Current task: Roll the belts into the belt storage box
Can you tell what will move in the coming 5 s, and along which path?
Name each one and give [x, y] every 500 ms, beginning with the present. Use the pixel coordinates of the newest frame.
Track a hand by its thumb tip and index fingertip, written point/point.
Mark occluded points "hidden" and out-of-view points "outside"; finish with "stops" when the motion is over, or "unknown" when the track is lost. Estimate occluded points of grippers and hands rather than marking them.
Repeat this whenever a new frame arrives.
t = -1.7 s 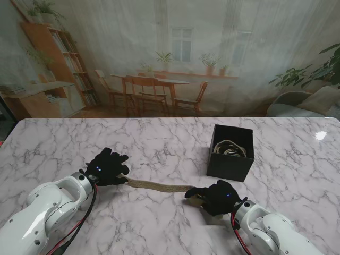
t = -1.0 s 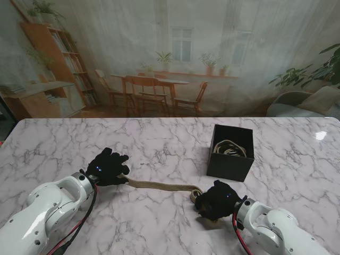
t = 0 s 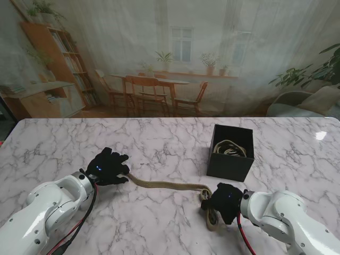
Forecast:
khaki woven belt: [189, 193] [188, 193] [187, 193] [185, 196] [184, 198] [184, 199] [185, 196] [185, 192] [186, 191] [187, 190] [190, 191]
right robot hand: [215, 212]/[203, 207] [215, 212]/[202, 206] [212, 214]/[201, 206] [209, 217]/[201, 208] [206, 218]/[199, 206] [203, 216]/[196, 199] [201, 212]/[188, 195] [200, 209]/[185, 192] [200, 207]/[187, 190] [201, 205]/[191, 199] [199, 211]/[197, 205]

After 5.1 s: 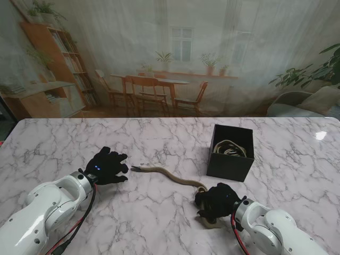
khaki woven belt: [191, 192] [192, 193] [194, 195] [194, 196] [195, 196] [195, 196] [195, 196] [195, 196] [197, 197] [198, 202] [198, 205]
right robot hand: [199, 213]/[198, 205] [204, 218]/[198, 205] [210, 216]/[199, 205] [209, 214]/[198, 205] [211, 213]/[199, 204] [213, 212]/[200, 203] [212, 213]/[200, 203] [211, 214]/[200, 203] [210, 218]/[201, 204] [208, 221]/[202, 203] [207, 218]/[200, 200]

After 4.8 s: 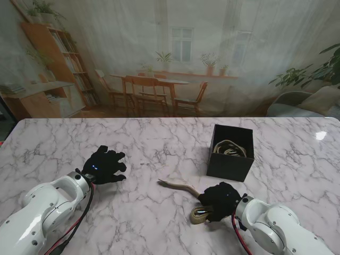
left robot hand: [125, 177]/[124, 171] [134, 182]/[136, 170] [142, 186]/[148, 169] [149, 188]/[152, 174] [156, 190]/[156, 180] [157, 191]/[156, 185] [157, 193]/[160, 186] [160, 194]/[165, 186] [158, 192]/[165, 182] [156, 190]/[164, 179] [158, 190]/[168, 177]
right robot hand: [207, 218]/[200, 200] [206, 217]/[199, 199] [206, 216]/[198, 197] [204, 215]/[194, 199] [203, 215]/[189, 201] [201, 213]/[183, 197] [201, 213]/[183, 196] [201, 214]/[185, 199] [201, 214]/[186, 200] stops

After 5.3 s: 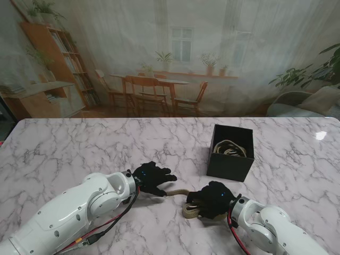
khaki woven belt: [197, 206] [197, 206] [196, 206] [193, 206] [190, 206] [189, 205] [189, 205] [189, 205] [190, 205] [189, 203] [187, 201]
left robot hand: [165, 194]/[176, 178] [168, 189]/[174, 187] [166, 188]/[171, 187] [156, 188]/[160, 186] [152, 189]/[157, 187] [146, 188]/[150, 188] [137, 186]/[140, 188] [137, 188]/[140, 186] [149, 195]/[153, 181] [151, 196]/[155, 184] [151, 195]/[156, 190]
right robot hand: [199, 214]/[188, 201] [199, 214]/[188, 201] [198, 214]/[187, 201] [197, 214]/[186, 201] [195, 214]/[183, 200] [194, 213]/[183, 198] [194, 213]/[186, 198] [194, 213]/[187, 198] [194, 213]/[187, 198] [193, 211]/[183, 194] [190, 208]/[177, 189]

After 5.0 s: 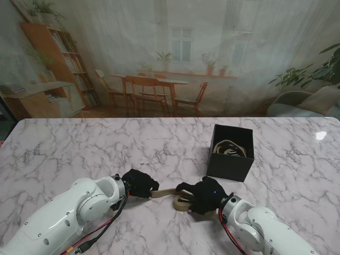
left robot hand: [151, 195]/[156, 190] [160, 206]/[163, 200] [170, 217]/[170, 211] [172, 217]/[174, 208] [172, 216]/[175, 206] [172, 215]/[176, 206] [172, 215]/[176, 205] [172, 215]/[176, 205] [166, 214]/[169, 204] [159, 214]/[160, 204] [145, 207]/[146, 196]
right robot hand: [190, 208]/[177, 189] [188, 207]/[177, 186] [187, 205]/[177, 184] [185, 201]/[177, 184] [186, 204]/[178, 186] [186, 208]/[181, 187] [183, 211]/[186, 187] [179, 213]/[190, 187] [181, 211]/[189, 184] [184, 207]/[187, 182] [186, 205]/[187, 181]

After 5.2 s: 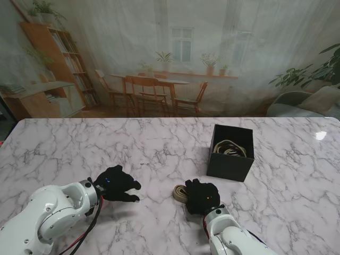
khaki woven belt: [192, 197] [194, 191] [209, 164] [224, 137] [231, 129] [230, 133] [228, 138] [227, 143] [226, 147] stops
left robot hand: [138, 200]/[139, 188] [126, 180]/[124, 168] [123, 177]/[121, 167] [121, 174]/[118, 165] [119, 174]/[116, 165] [119, 173]/[115, 165] [118, 173]/[115, 165] [119, 173]/[116, 165] stops
right robot hand: [188, 205]/[188, 182] [191, 200]/[191, 176] [205, 173]/[205, 148] [220, 148]/[222, 120] [230, 139]/[227, 113] [231, 140]/[224, 118] [226, 145]/[219, 124] [227, 148]/[219, 128] [230, 149]/[219, 130] [232, 146]/[222, 126] [234, 142]/[225, 121]

